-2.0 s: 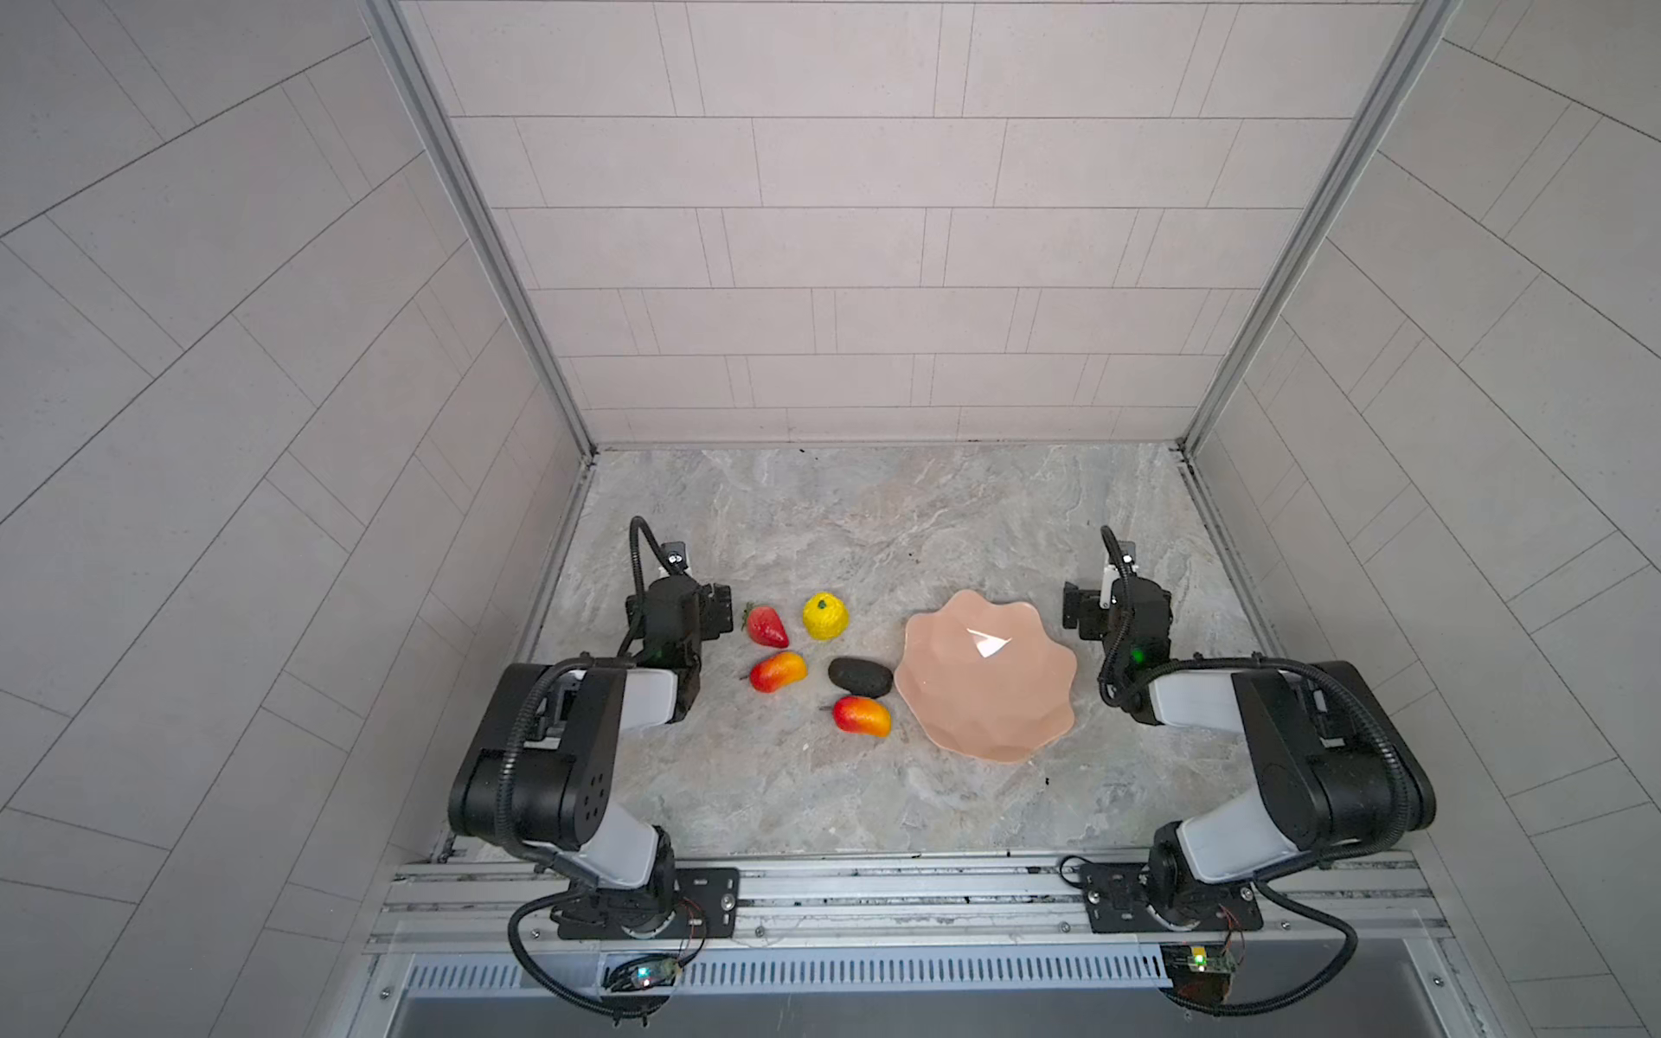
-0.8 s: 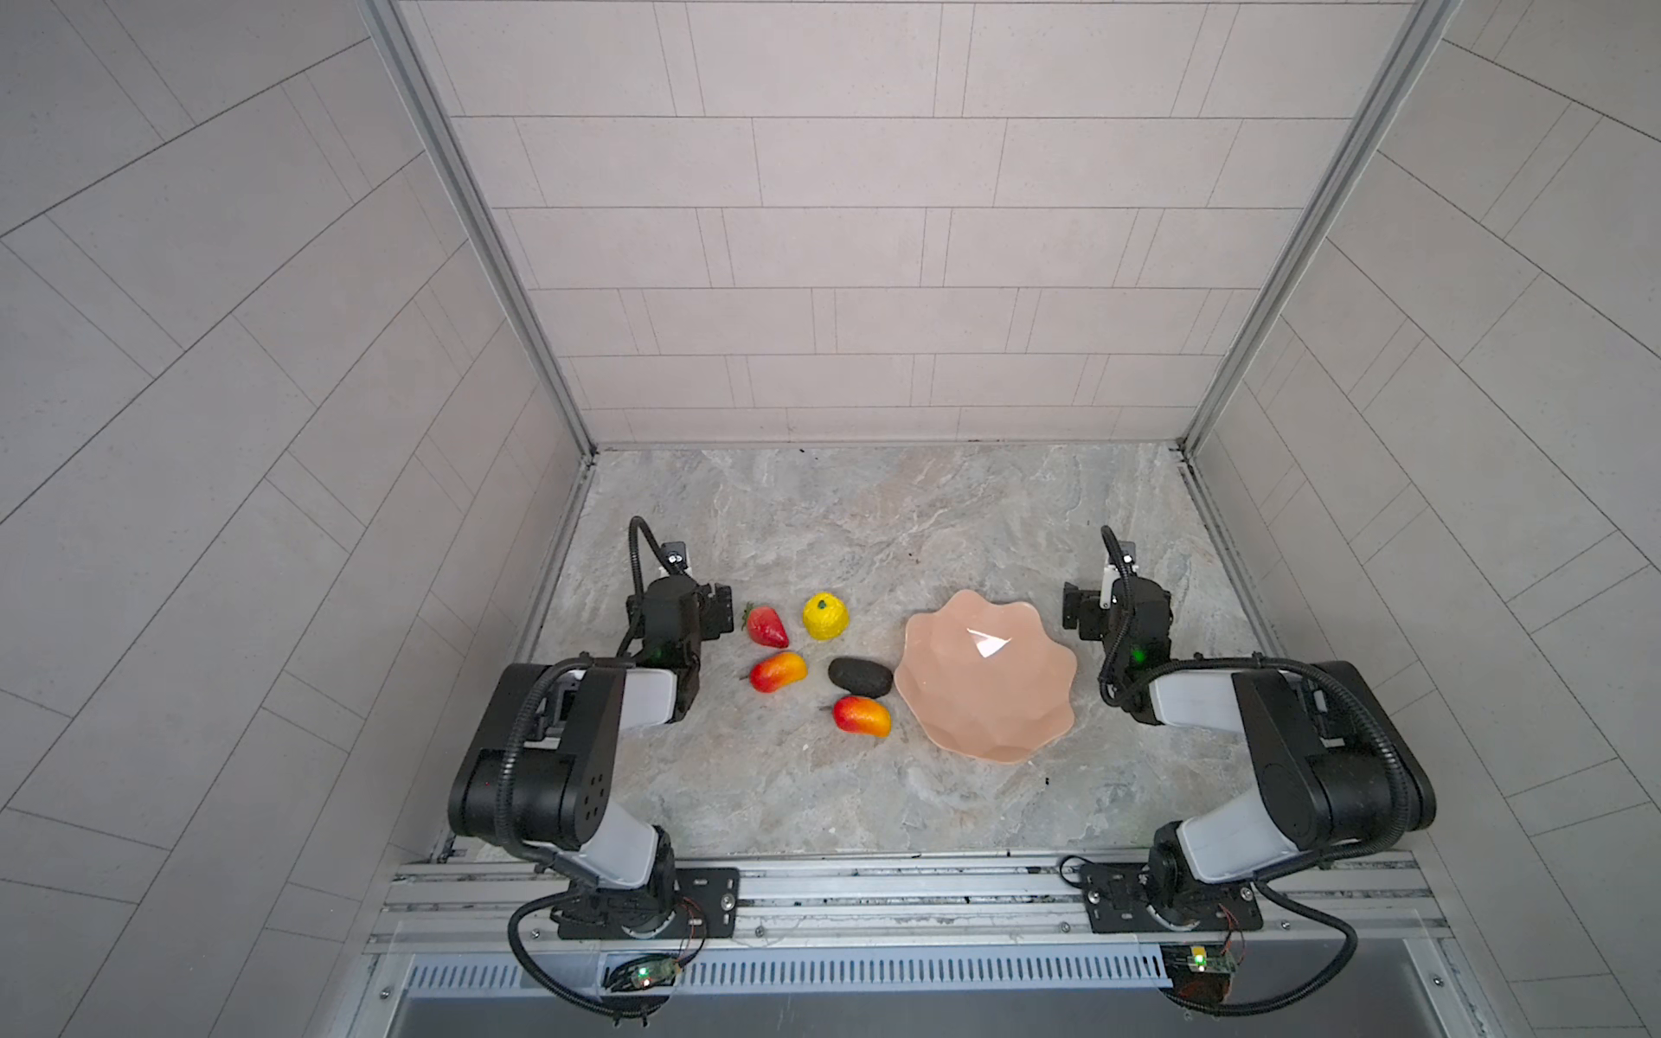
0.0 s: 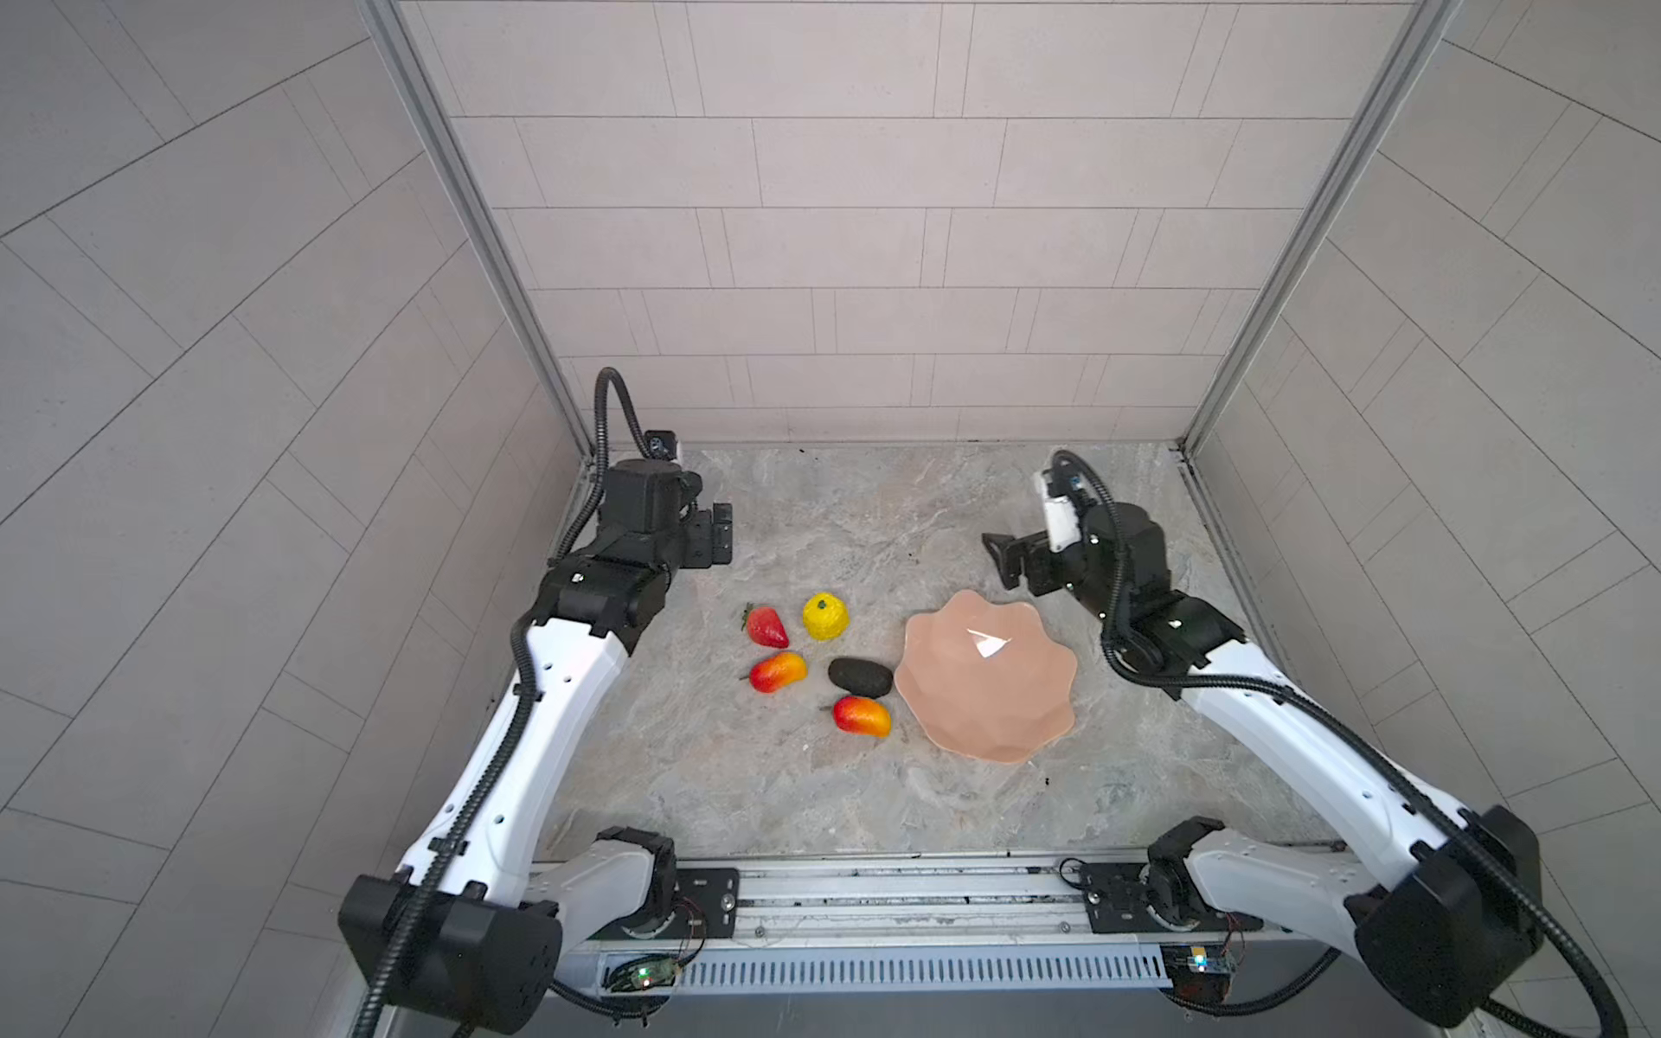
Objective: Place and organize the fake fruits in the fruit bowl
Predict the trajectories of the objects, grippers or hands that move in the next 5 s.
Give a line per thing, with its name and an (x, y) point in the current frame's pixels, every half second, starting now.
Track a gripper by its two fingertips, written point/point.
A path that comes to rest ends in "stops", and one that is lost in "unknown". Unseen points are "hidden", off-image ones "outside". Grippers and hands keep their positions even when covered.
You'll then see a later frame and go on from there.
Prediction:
yellow apple: (825, 615) (825, 615) hidden (834, 608) (869, 579) hidden hidden hidden (984, 688) hidden hidden
left gripper: (724, 516)/(724, 555) (729, 558)/(727, 599) (714, 571)/(714, 612) stops
right gripper: (1007, 581)/(989, 540) (854, 628)/(825, 599) (825, 641)/(797, 612) (842, 628)/(816, 598) (893, 615)/(867, 581) (973, 689)/(949, 655) (989, 712)/(965, 678) (986, 714)/(959, 674) (930, 718)/(897, 680) (887, 743)/(853, 712) (869, 755)/(836, 726)

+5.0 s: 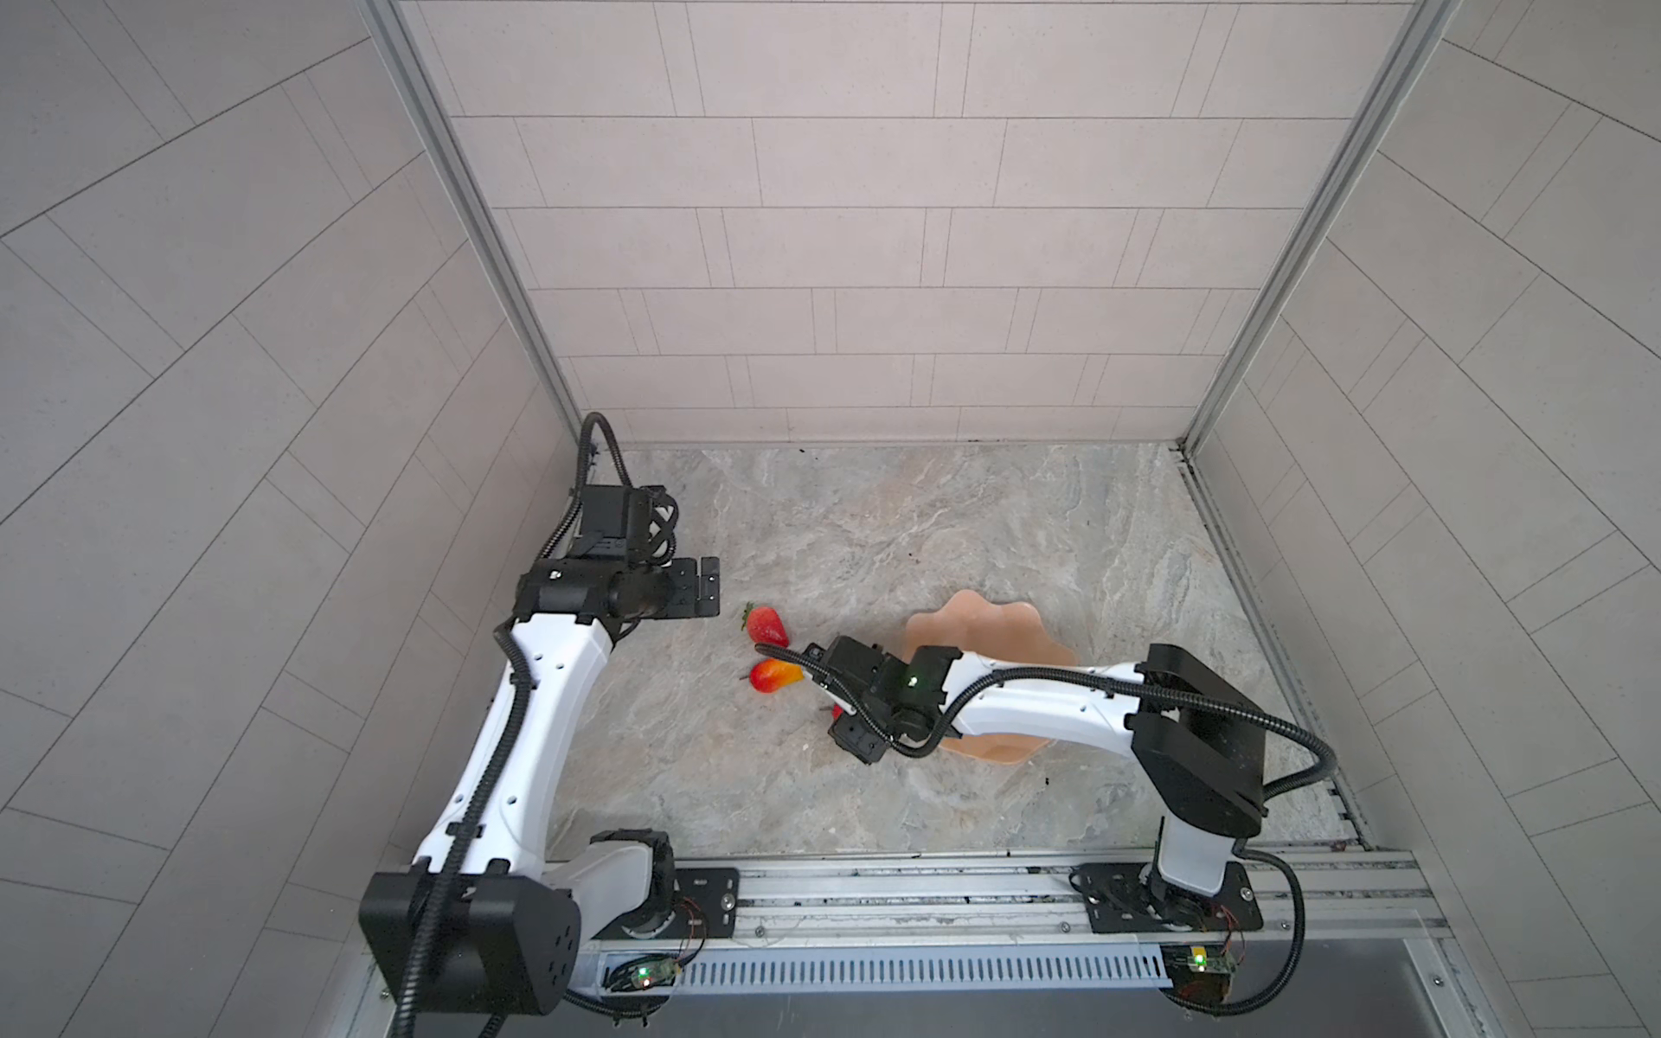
red-orange mango: (862, 716) (862, 716) (860, 714) hidden (1028, 664) (1023, 667) (1023, 669) (1019, 676) stops
right gripper: (869, 755)/(836, 727) (864, 750)/(834, 721) (862, 744)/(831, 715) (952, 685)/(928, 651) (1013, 669)/(993, 634) (1017, 680)/(997, 646) (1017, 681)/(996, 645) (977, 685)/(952, 647) (900, 689)/(875, 659) (867, 697)/(841, 670) (867, 687)/(841, 664)

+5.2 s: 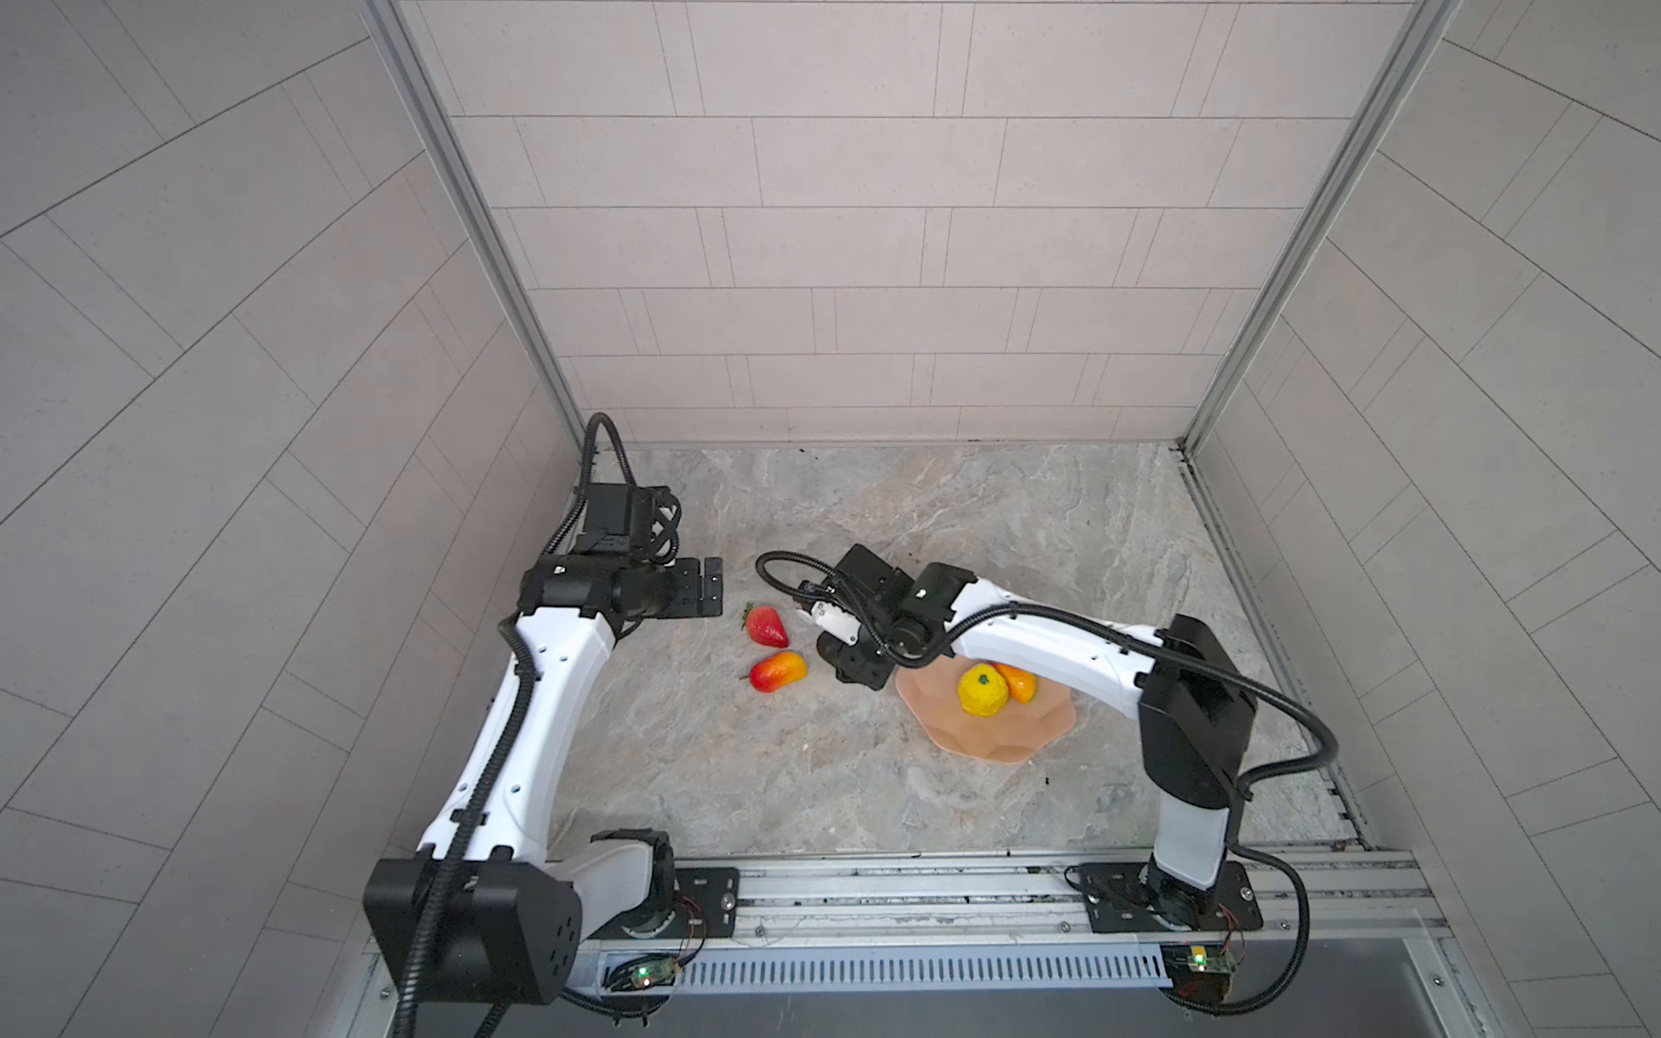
red-orange mango: (1012, 680) hidden hidden hidden hidden hidden hidden hidden (1028, 644) hidden hidden
dark avocado: (849, 657) (911, 664) (952, 695) (959, 692) (966, 688) (966, 688) (966, 688) hidden hidden hidden (966, 685)
red-yellow mango: (779, 672) (779, 672) (779, 672) (779, 672) (779, 672) (777, 670) (798, 673) (901, 674) (955, 683) (951, 698) (947, 703)
right gripper: (867, 682)/(841, 662) (932, 697)/(904, 671) (965, 727)/(937, 700) (911, 719)/(880, 693) (818, 703)/(787, 679) (789, 694)/(764, 667) (822, 701)/(800, 672) (923, 712)/(900, 682) (974, 726)/(950, 695) (959, 726)/(931, 694) (864, 688)/(837, 657)

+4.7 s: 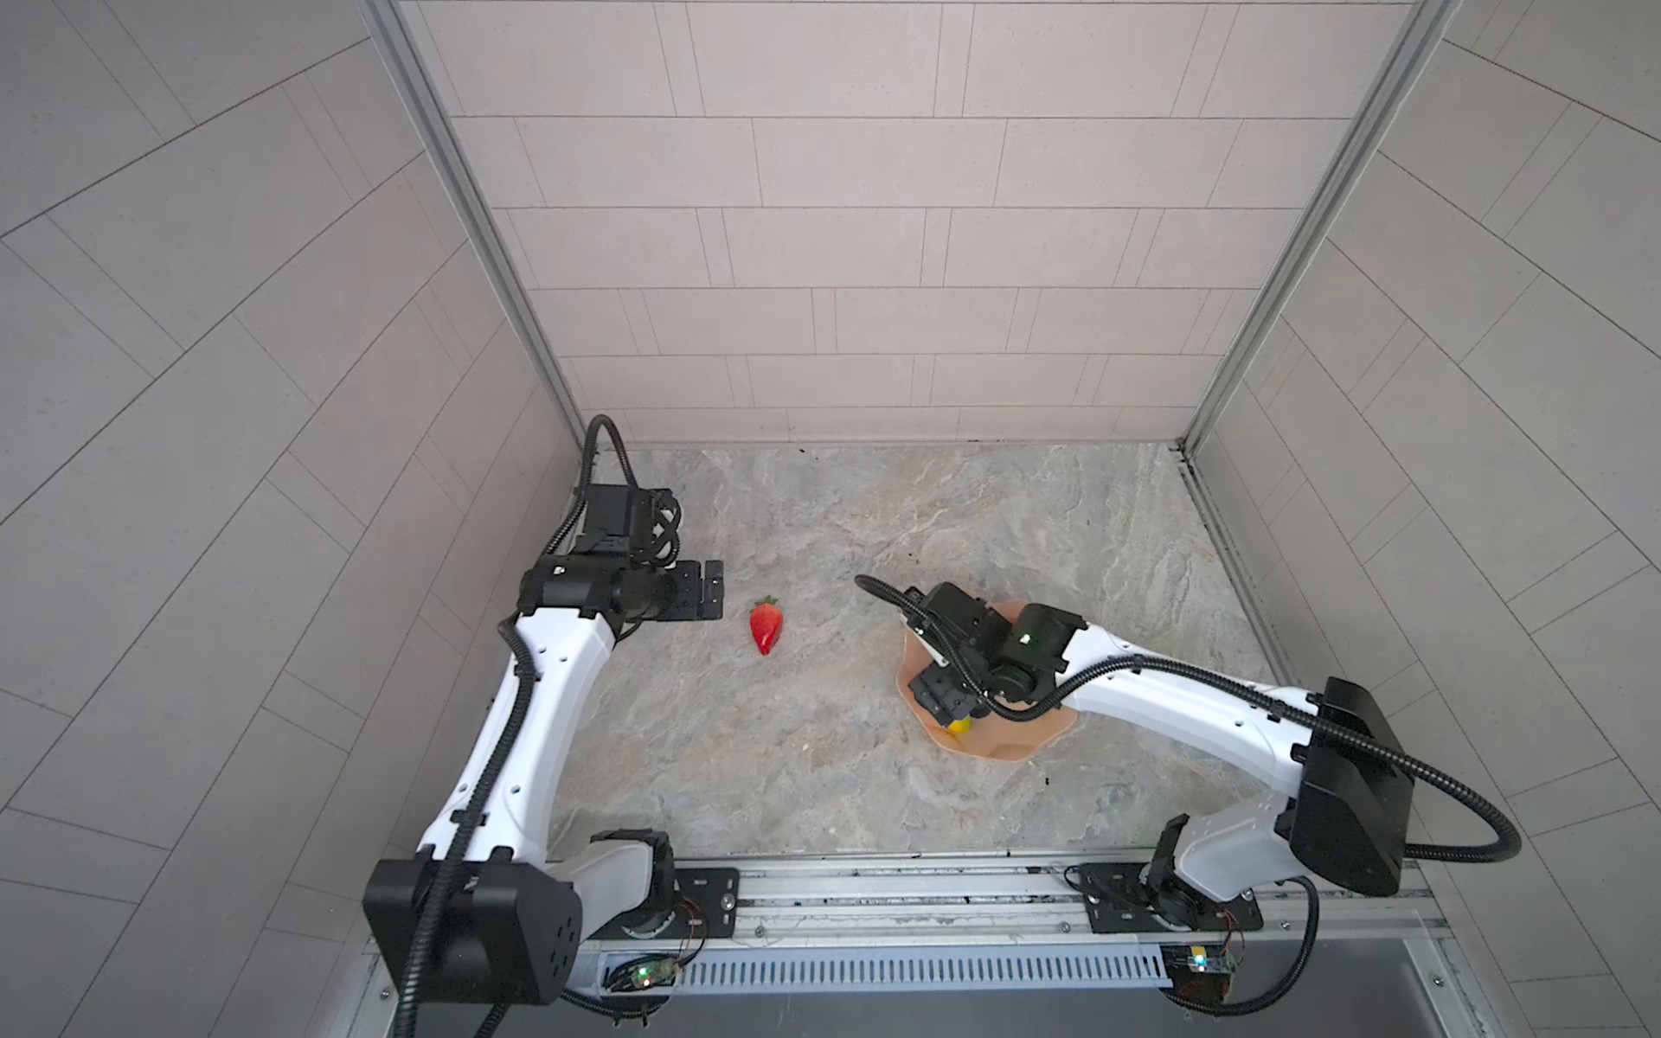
red strawberry: (766, 625) (766, 625) (766, 629) (812, 624) (930, 594) (949, 617) hidden hidden hidden (963, 633) (963, 633)
right gripper: (947, 719)/(916, 685) (792, 662)/(768, 633) (775, 654)/(751, 628) (817, 649)/(795, 620) (942, 632)/(917, 601) (957, 652)/(933, 619) (963, 667)/(939, 631) (965, 672)/(939, 635) (988, 650)/(964, 610) (1076, 620)/(1073, 581) (1086, 618)/(1088, 585)

